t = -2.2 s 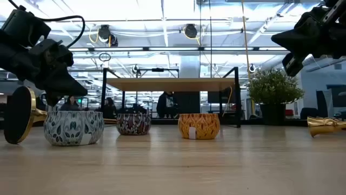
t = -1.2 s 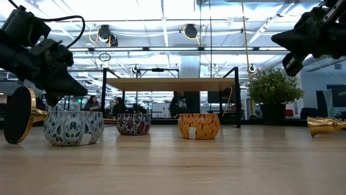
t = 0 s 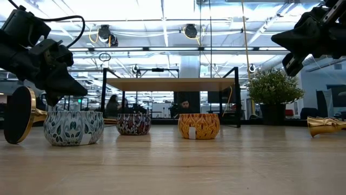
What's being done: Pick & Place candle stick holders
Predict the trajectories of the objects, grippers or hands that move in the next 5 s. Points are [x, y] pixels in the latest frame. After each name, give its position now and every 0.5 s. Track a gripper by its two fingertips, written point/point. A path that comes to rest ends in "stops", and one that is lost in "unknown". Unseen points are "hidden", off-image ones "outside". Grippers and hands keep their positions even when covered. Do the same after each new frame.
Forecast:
robot's left gripper: [88, 94]/[88, 92] [88, 94]/[88, 92] [91, 89]/[91, 88] [90, 26]/[90, 25] [89, 9]/[88, 7] [94, 12]/[93, 10] stops
robot's right gripper: [278, 51]/[278, 52] [273, 28]/[273, 29] [269, 35]/[269, 36] [272, 36]/[272, 37] outside [285, 7]/[289, 24] outside outside outside outside outside

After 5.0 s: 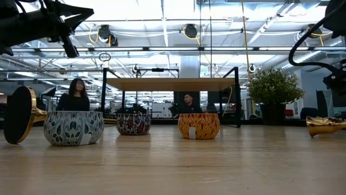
slender gold candlestick holder: [327, 122] [323, 111] [298, 45] hidden [206, 9] [202, 33] [204, 47] [205, 56] [207, 56] [212, 56] [213, 56]
gold candlestick holder: [325, 127] [324, 127] [322, 127] [319, 127] [318, 127] [319, 127] [321, 127] stops
robot's left gripper: [94, 10]/[93, 9] [95, 12]/[94, 10] [96, 15]/[95, 13] [96, 15]/[95, 13] [97, 18]/[96, 16] [97, 19]/[96, 17] [97, 19]/[96, 17] [99, 23]/[98, 21] [99, 25]/[99, 23] [100, 28]/[99, 26] [100, 28]/[100, 27]
robot's right gripper: outside outside [281, 47]/[282, 47] outside [205, 6]/[205, 7] [204, 40]/[204, 40] [212, 50]/[212, 50] [205, 59]/[205, 59] [204, 61]/[204, 61] [217, 59]/[217, 59] [213, 59]/[214, 59]

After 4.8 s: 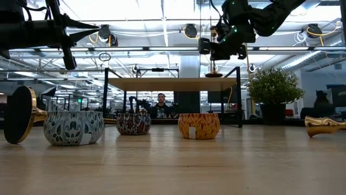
robot's right gripper: [212, 58]/[213, 58] [212, 63]/[212, 63] [212, 65]/[212, 65] [211, 69]/[212, 69] [211, 68]/[211, 68] [211, 69]/[212, 69] [211, 71]/[213, 71] [211, 70]/[213, 70] [211, 69]/[214, 70] [210, 68]/[217, 68] [213, 59]/[221, 59]

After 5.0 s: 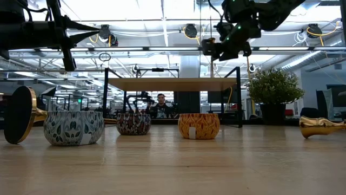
robot's left gripper: [101, 30]/[100, 29] [100, 28]/[99, 26] outside outside [110, 28]/[86, 4] [141, 78]/[140, 61] [182, 75]/[190, 53] [192, 104]/[196, 95] [204, 105]/[211, 96] [200, 115]/[206, 109] [200, 129]/[205, 124]
robot's right gripper: [213, 59]/[221, 59] [203, 30]/[208, 37] outside outside/[221, 9] [235, 1]/[236, 17] outside/[276, 14] outside outside/[308, 5] outside/[303, 8] outside/[301, 9] outside/[301, 9]

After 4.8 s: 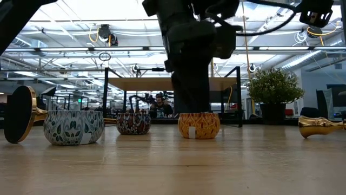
orange patterned candle tin: [199, 126] [199, 126] [200, 126] [189, 125] [174, 94] [154, 62] [132, 62] [124, 67] [123, 69] [125, 70] [125, 71]
robot's left gripper: [201, 118]/[207, 111] [197, 132]/[206, 130] [204, 132]/[216, 125] [200, 131]/[210, 126] [175, 98]/[184, 90] [153, 66]/[162, 57] [127, 70]/[135, 65] [122, 73]/[128, 69] [122, 75]/[127, 70] [125, 75]/[131, 70] [122, 80]/[129, 75]
robot's right gripper: outside/[301, 9] outside/[301, 9] outside/[298, 11] outside/[298, 10] outside/[296, 12] outside/[294, 15] outside/[290, 12] outside/[286, 8] outside/[278, 1] stops

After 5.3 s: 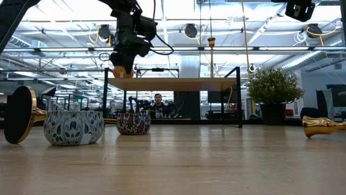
robot's left gripper: [122, 81]/[129, 76] [121, 81]/[127, 79] [121, 81]/[127, 78] [120, 80]/[126, 78] [125, 74]/[132, 72] [148, 53]/[159, 47] outside outside outside outside [30, 46]/[30, 46]
robot's right gripper: outside outside outside outside outside outside/[275, 0] outside outside [303, 9]/[303, 27] [336, 32]/[345, 50] outside

